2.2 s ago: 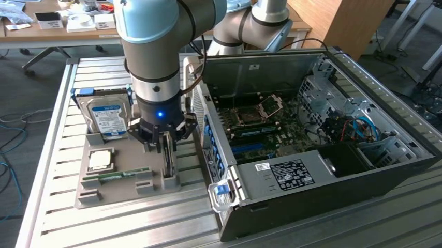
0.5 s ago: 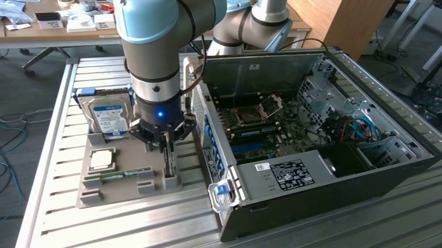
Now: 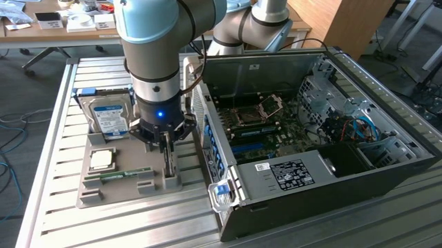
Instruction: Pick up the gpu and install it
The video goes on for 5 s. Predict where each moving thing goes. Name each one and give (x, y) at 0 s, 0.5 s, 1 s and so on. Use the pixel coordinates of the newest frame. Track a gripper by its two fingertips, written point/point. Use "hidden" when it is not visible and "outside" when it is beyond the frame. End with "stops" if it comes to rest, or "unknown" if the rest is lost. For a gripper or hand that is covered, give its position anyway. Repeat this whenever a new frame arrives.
graphics card: (168, 154) (168, 154) (168, 154) (168, 152) (167, 150) (167, 147) (167, 143) (166, 139) (165, 135) (165, 131) (164, 127)
gripper: (171, 149)/(164, 150) (171, 149)/(164, 150) (171, 149)/(164, 150) (171, 147)/(164, 148) (171, 145)/(163, 146) (171, 142)/(163, 143) (170, 139)/(162, 140) (170, 135)/(162, 136) (170, 130)/(161, 131) (169, 126)/(161, 127) (169, 123)/(160, 124)

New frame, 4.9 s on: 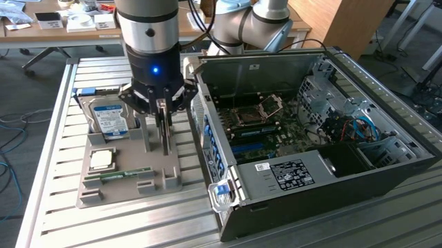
graphics card: (164, 127) (164, 124) (164, 121) (164, 117) (163, 114) (163, 110) (162, 106) (162, 101) (161, 99) (161, 96) (161, 93)
gripper: (169, 123)/(160, 124) (169, 120)/(160, 121) (169, 117)/(160, 118) (168, 114)/(159, 115) (168, 111)/(159, 112) (168, 108)/(158, 109) (167, 105)/(158, 106) (167, 101)/(157, 102) (167, 97)/(157, 97) (166, 93)/(156, 93) (166, 91)/(156, 92)

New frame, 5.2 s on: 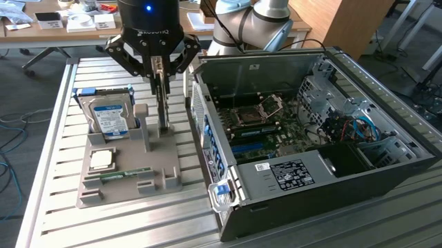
graphics card: (161, 92) (161, 91) (160, 88) (160, 86) (160, 85) (161, 85) (161, 85) (166, 85) (170, 84) (176, 84) (184, 83)
gripper: (166, 91)/(156, 92) (166, 90)/(156, 91) (166, 88)/(156, 89) (166, 86)/(155, 86) (166, 86)/(155, 86) (166, 86)/(155, 86) (166, 85)/(156, 86) (171, 85)/(161, 86) (174, 85)/(164, 85) (181, 84)/(171, 85) (186, 83)/(177, 84)

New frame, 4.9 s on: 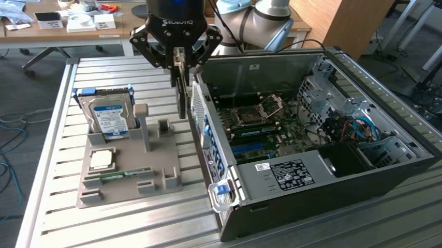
graphics card: (181, 83) (189, 83) (194, 83) (200, 82) (206, 82) (211, 82) (216, 82) (220, 82) (225, 81) (229, 81) (234, 81)
gripper: (185, 83)/(175, 84) (191, 83)/(181, 83) (197, 82)/(187, 83) (202, 82)/(193, 82) (207, 81)/(198, 82) (212, 80)/(203, 81) (216, 80)/(207, 80) (221, 79)/(212, 80) (226, 79)/(217, 79) (230, 78)/(222, 79) (235, 77)/(227, 78)

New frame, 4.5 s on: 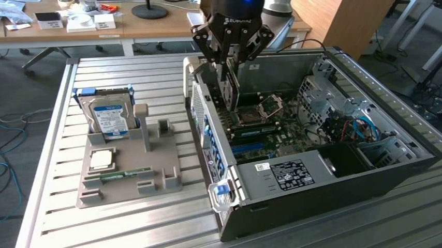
graphics card: (229, 81) (234, 81) (239, 81) (244, 80) (249, 80) (253, 79) (258, 79) (263, 78) (266, 78) stops
gripper: (230, 78)/(222, 79) (235, 77)/(227, 78) (240, 77)/(232, 77) (245, 76)/(237, 77) (250, 76)/(241, 76) (254, 75)/(246, 76) (260, 74)/(252, 75) (265, 74)/(257, 74) (268, 73)/(260, 74) stops

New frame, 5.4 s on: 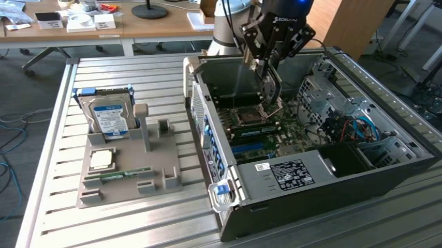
graphics card: (269, 78) (271, 78) (274, 77) (275, 77) (276, 77) (277, 77) (278, 76) (281, 76) (283, 76) stops
gripper: (269, 73)/(261, 74) (272, 73)/(264, 73) (275, 73)/(267, 73) (275, 72)/(267, 73) (275, 72)/(267, 73) (276, 72)/(268, 73) (279, 72)/(271, 73) (282, 72)/(274, 72) (285, 72)/(278, 72) stops

